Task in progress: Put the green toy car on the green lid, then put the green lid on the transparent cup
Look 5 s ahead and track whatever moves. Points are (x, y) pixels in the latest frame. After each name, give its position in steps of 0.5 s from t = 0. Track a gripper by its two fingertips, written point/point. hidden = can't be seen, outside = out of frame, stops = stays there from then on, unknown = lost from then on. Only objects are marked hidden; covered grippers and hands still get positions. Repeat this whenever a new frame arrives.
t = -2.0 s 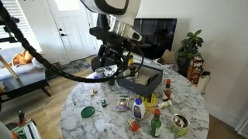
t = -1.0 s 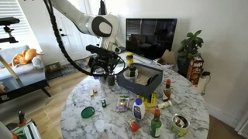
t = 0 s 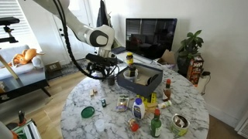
green toy car: (104, 103) (104, 103) (104, 103) (104, 103) (104, 103) (104, 103) (103, 103) (102, 103) (99, 103) (93, 104) (88, 107)
gripper: (103, 81)/(91, 78) (101, 87)/(89, 84) (100, 89)/(88, 87) (101, 94)/(89, 93) (104, 99)/(92, 98) (106, 101)/(94, 102) (106, 103)/(97, 104) (104, 103)/(101, 104) (103, 103)/(99, 103) (96, 104)/(92, 104) (90, 107)/(86, 107)

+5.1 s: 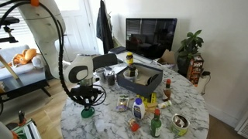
gripper: (90, 107)/(86, 107) (89, 109)/(85, 109) (91, 110)/(84, 110) (95, 110)/(82, 109) (97, 111)/(87, 110) (98, 111)/(90, 110) (99, 111)/(90, 109) (100, 110)/(92, 109) (100, 110)/(91, 108) (99, 111)/(89, 109) (97, 113)/(87, 111)

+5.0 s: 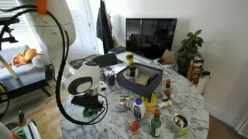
green toy car: (90, 111) (90, 111) (90, 111) (89, 111) (88, 112) (88, 112) (87, 112) (87, 109) (87, 101) (87, 94) (91, 82)
green round lid: (90, 112) (90, 112) (90, 112) (89, 112) (88, 112) (87, 112) (87, 113) (86, 111) (86, 103) (86, 95) (90, 83)
gripper: (97, 113)/(87, 111) (95, 115)/(87, 112) (94, 116)/(87, 114) (93, 116)/(89, 115) (93, 116)/(89, 114) (94, 116)/(89, 114) (93, 115)/(92, 115) (92, 115)/(91, 115) (92, 111)/(91, 111) (91, 101)/(90, 100) (96, 86)/(96, 86)

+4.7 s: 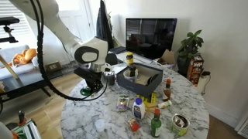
green toy car: (87, 90) (93, 76) (95, 72) (96, 71) (100, 71) (103, 71) (107, 71) (111, 71) (112, 72) stops
green round lid: (86, 91) (93, 77) (95, 74) (96, 73) (99, 72) (103, 72) (107, 72) (110, 72) (112, 73) stops
gripper: (93, 94)/(92, 94) (99, 80)/(98, 80) (101, 76)/(100, 76) (101, 76)/(101, 75) (105, 73)/(104, 72) (108, 73)/(108, 73) (112, 74)/(111, 73) (114, 75)/(114, 75) (116, 76)/(115, 75) (116, 76)/(115, 73) (118, 76)/(115, 70)

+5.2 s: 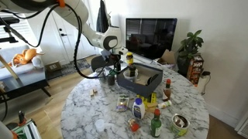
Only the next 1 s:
gripper: (119, 74)/(115, 69) (117, 62)/(111, 59) (111, 50)/(103, 48)

